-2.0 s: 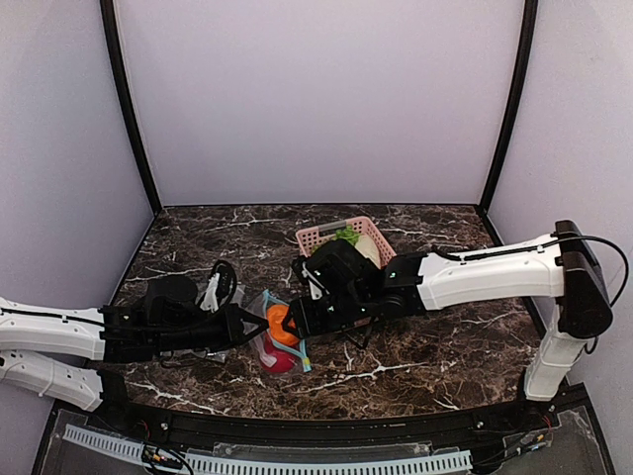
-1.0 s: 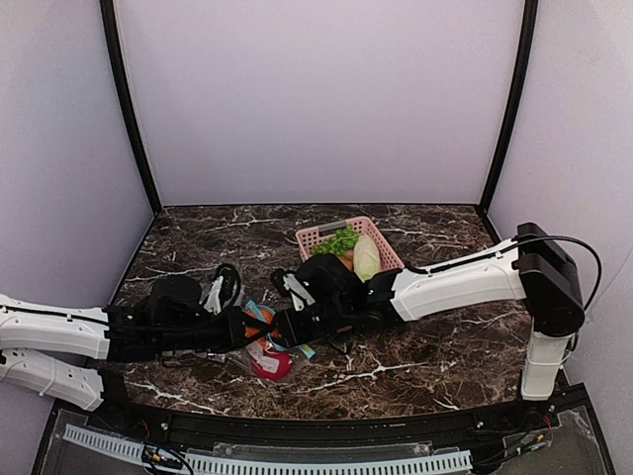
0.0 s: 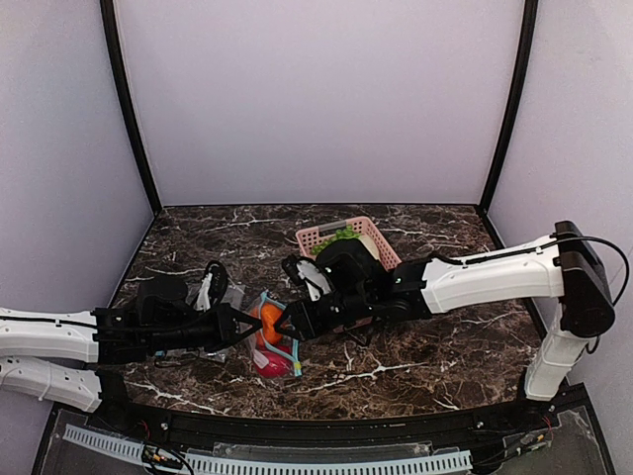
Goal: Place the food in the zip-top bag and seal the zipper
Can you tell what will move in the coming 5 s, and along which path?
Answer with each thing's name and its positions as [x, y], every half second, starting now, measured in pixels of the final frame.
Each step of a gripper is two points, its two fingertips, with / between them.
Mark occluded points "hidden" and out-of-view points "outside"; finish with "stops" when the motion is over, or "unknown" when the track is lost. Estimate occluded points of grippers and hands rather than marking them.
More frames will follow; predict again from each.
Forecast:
clear zip-top bag with blue zipper: [271, 336] [269, 338] [270, 351] [268, 352] [267, 343] [268, 341] [271, 341] [277, 339] stops
orange: [269, 323] [265, 325] [254, 341] [249, 345] [257, 329] [263, 323] [268, 325] [271, 320] stops
red apple: [272, 359] [271, 361] [272, 370] [273, 371] [268, 364] [266, 361] [267, 362] [280, 355] [285, 355] stops
robot's left gripper: [260, 323]/[260, 323] [262, 326]/[262, 326] [269, 332]/[269, 332] [268, 331]/[268, 331] [261, 322]/[262, 322] [263, 326]/[263, 326] [263, 326]/[263, 326] [249, 320]/[265, 315] [250, 322]/[279, 318] [252, 322]/[274, 319] [256, 324]/[275, 322]
robot's right gripper: [276, 328]/[292, 321] [272, 324]/[282, 320] [264, 333]/[272, 330] [261, 339]/[268, 336] [280, 315]/[296, 308] [290, 325]/[309, 318] [287, 330]/[299, 327] [287, 321]/[287, 321] [285, 322]/[285, 322] [284, 323]/[284, 322] [278, 323]/[278, 323]

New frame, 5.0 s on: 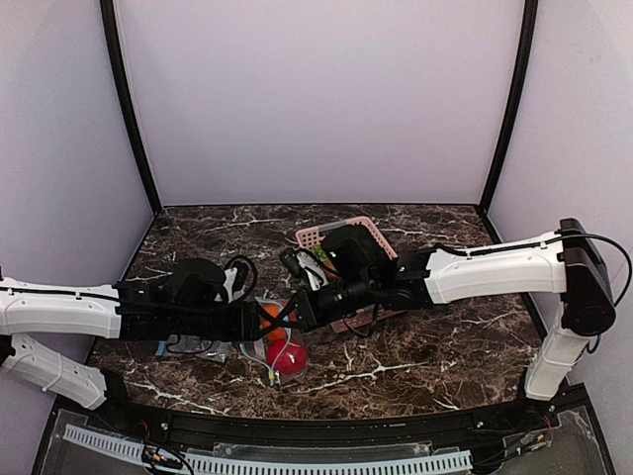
clear zip-top bag with blue zipper: [278, 341] [276, 340] [286, 333] [289, 329] [291, 331] [296, 330] [296, 325] [298, 325] [294, 323] [281, 318] [270, 315]
orange: [273, 322] [272, 322] [282, 317] [285, 312] [286, 312] [289, 310] [291, 307] [294, 308] [290, 306] [278, 303] [266, 300]
red apple: [286, 357] [282, 358] [291, 352] [294, 347] [296, 347] [302, 345] [300, 342] [303, 342] [298, 341] [284, 337] [273, 333]
robot's left gripper: [256, 324]/[275, 322] [257, 323]/[276, 321] [257, 329]/[284, 325] [260, 344]/[288, 340] [263, 352]/[286, 350] [261, 350]/[287, 348] [251, 323]/[279, 321] [272, 327]/[284, 327] [278, 325]/[279, 325] [264, 310]/[265, 310] [258, 307]/[258, 306]
robot's right gripper: [277, 323]/[278, 323] [279, 323]/[279, 323] [292, 316]/[292, 316] [293, 312]/[293, 312] [289, 317]/[290, 317] [291, 319]/[291, 319] [303, 308]/[303, 308] [303, 308]/[304, 308] [298, 309]/[322, 305] [339, 258]/[367, 254] [318, 274]/[335, 269]

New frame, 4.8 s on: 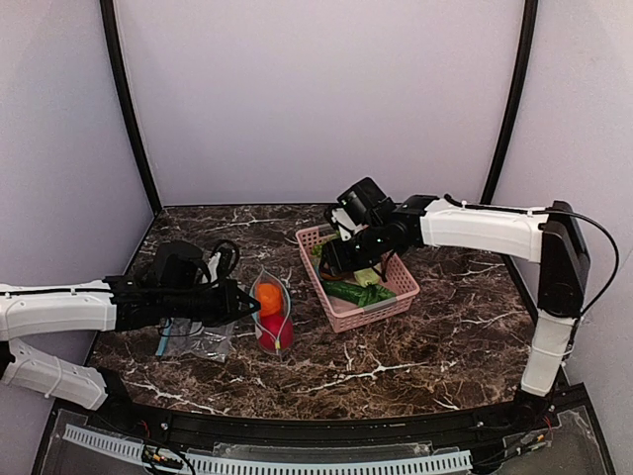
clear zip-top bag with blue zipper: [271, 315] [268, 317] [262, 318] [256, 319] [253, 321] [252, 322] [252, 322] [252, 323] [252, 323] [253, 323] [265, 328]
orange: [267, 299] [264, 301] [258, 302] [252, 304] [249, 306] [248, 308] [248, 309] [248, 310] [248, 309] [249, 309] [262, 314]
red apple: [274, 332] [271, 334] [265, 336] [259, 338] [256, 341] [255, 342] [255, 342] [255, 344] [255, 343] [255, 343] [266, 347]
pink basket: [356, 275] [356, 275] [367, 289] [378, 303] [383, 309] stops
bunch of green grapes: [336, 243] [336, 243] [340, 260] [344, 277] [345, 284] [345, 284] [345, 284] [345, 286] [353, 278] [366, 254] [364, 257]
pale napa cabbage: [366, 259] [366, 259] hidden hidden [392, 294] stops
brown potato: [337, 267] hidden hidden [361, 310] stops
dark green cucumber: [346, 291] [346, 291] hidden hidden [392, 331] stops
green leafy vegetable: [376, 295] [376, 295] [395, 309] [415, 323] [423, 329] [423, 329] [423, 329] [428, 325] stops
robot's left gripper: [259, 306]/[259, 306] [256, 307]/[257, 307] [253, 307]/[253, 306] [245, 310]/[245, 309] [241, 312]/[241, 312] [240, 314]/[241, 314] [240, 314]/[241, 314] [240, 317]/[240, 316] [239, 315]/[239, 315] [239, 315]/[239, 315] [253, 316]/[253, 316]
robot's right gripper: [322, 268]/[344, 263] [311, 283]/[322, 279] [314, 294]/[316, 294] [357, 329]/[358, 328] [363, 335]/[384, 318] [348, 286]/[378, 283] [333, 277]/[357, 277] [330, 288]/[359, 290] [348, 285]/[354, 285] [372, 252]/[374, 252] [368, 257]/[369, 256]

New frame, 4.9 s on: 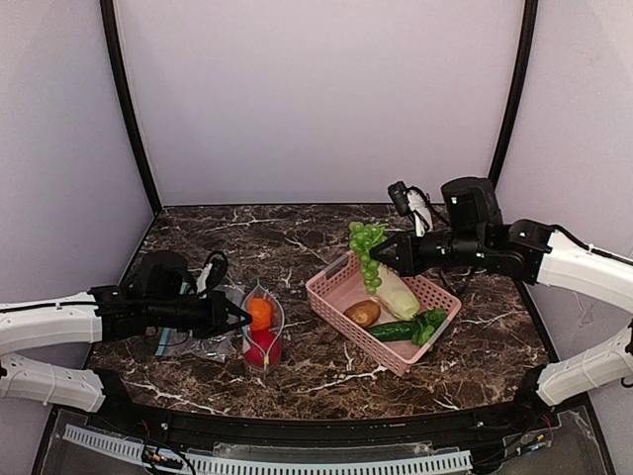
clear zip-top bag with blue zipper: [261, 329] [291, 327] [303, 328] [304, 330] [302, 336] [297, 342] [296, 343] [294, 349] [291, 352] [284, 356] [280, 362]
orange: [258, 314] [288, 312] [301, 314] [302, 317] [294, 325] [283, 335] [278, 341] [276, 352] [273, 355] [268, 346] [265, 352]
red apple: [262, 347] [291, 346] [303, 347] [304, 349] [306, 351] [308, 353] [310, 352] [312, 357] [311, 360] [293, 369] [285, 380]
bunch of green grapes: [368, 253] [341, 280] [324, 301] [314, 318] [309, 319] [305, 313] [303, 311] [300, 313] [297, 313] [301, 330] [302, 342]
robot's left gripper: [250, 319]/[250, 319] [277, 314]/[277, 314] [296, 317]/[296, 317] [296, 317]/[297, 317] [296, 322]/[297, 322] [296, 325]/[296, 325] [298, 329]/[298, 329] [299, 330]/[300, 330] [296, 329]/[296, 329] [295, 332]/[295, 332] [274, 325]/[289, 326]
robot's right gripper: [371, 254]/[373, 253] [345, 285]/[346, 284] [325, 306]/[325, 305] [316, 317]/[317, 317] [309, 305]/[310, 305] [304, 306]/[305, 306] [303, 304]/[304, 303] [300, 311]/[301, 310] [292, 307]/[293, 306] [302, 336]/[304, 335] [301, 345]/[302, 344]

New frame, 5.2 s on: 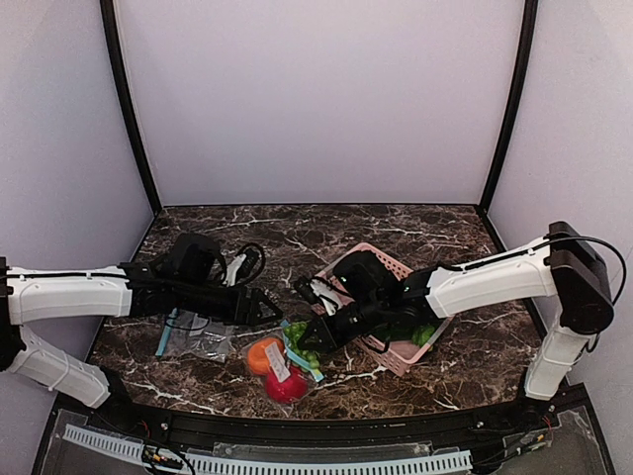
clear zip-top bag with blue zipper: [279, 364] [279, 364] [279, 365] [279, 365] [278, 366] [274, 365] [277, 356] [284, 348] [309, 350] [305, 348] [304, 348]
orange: [264, 356] [264, 356] [264, 357] [263, 358] [261, 358] [256, 356] [261, 344] [271, 334] [289, 345] [281, 341] [281, 340]
red apple: [285, 384] [285, 384] [285, 384] [285, 385] [282, 386] [275, 386] [280, 377] [287, 364] [321, 367] [308, 363] [308, 363]
bunch of green grapes: [301, 343] [301, 343] [301, 344] [301, 345] [300, 347] [299, 352] [300, 347] [304, 346] [326, 328] [352, 308] [373, 314]
robot's left gripper: [262, 316]/[281, 315] [265, 320]/[284, 318] [280, 322]/[294, 317] [280, 328]/[290, 324] [287, 325]/[288, 325] [284, 317]/[285, 317] [294, 312]/[294, 312] [307, 308]/[307, 308] [312, 300]/[312, 300] [306, 303]/[306, 303] [306, 306]/[306, 306]
robot's right gripper: [299, 346]/[300, 345] [298, 346]/[299, 346] [297, 347]/[298, 347] [297, 347]/[298, 347] [297, 348]/[298, 347] [300, 359]/[300, 358] [297, 352]/[298, 351] [298, 346]/[299, 346] [319, 331]/[320, 331] [355, 304]/[357, 304] [386, 304]/[388, 304]

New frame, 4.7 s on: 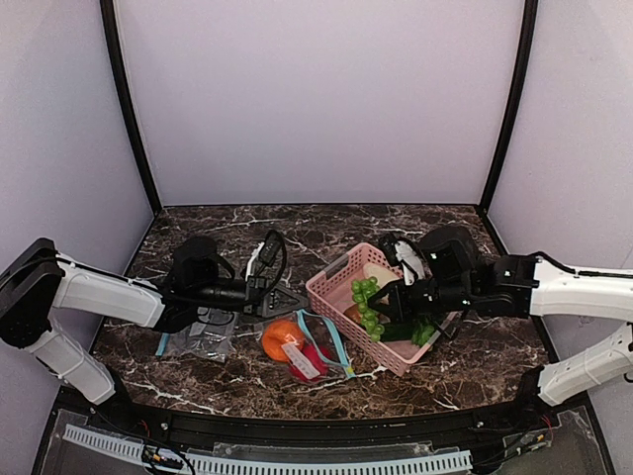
clear zip-top bag with blue zipper: [305, 347] [303, 348] [303, 349] [303, 349] [313, 342] [326, 335] [327, 334] [324, 335] stops
orange: [282, 339] [280, 341] [280, 342] [281, 342] [296, 332] [316, 322] [317, 320] [311, 324] [307, 328] stops
red apple: [309, 362] [308, 364] [307, 365] [307, 365] [319, 357] [337, 349] stops
bunch of green grapes: [368, 306] [378, 321] hidden [381, 328] stops
robot's left gripper: [307, 303]/[307, 303] [305, 307]/[305, 307] [306, 309]/[306, 309] [305, 311]/[305, 311] [287, 282]/[302, 284] [272, 324]/[297, 321] [293, 336]/[306, 331] [304, 339]/[304, 339] stops
robot's right gripper: [370, 301]/[372, 301] [378, 311]/[400, 307] [344, 333]/[360, 322] [325, 342]/[329, 339] [330, 329]/[331, 329] [332, 324]/[332, 324] [331, 323]/[332, 323] [332, 322]/[333, 322] [350, 304]/[383, 303] [366, 319]/[402, 323] [373, 314]/[396, 318]

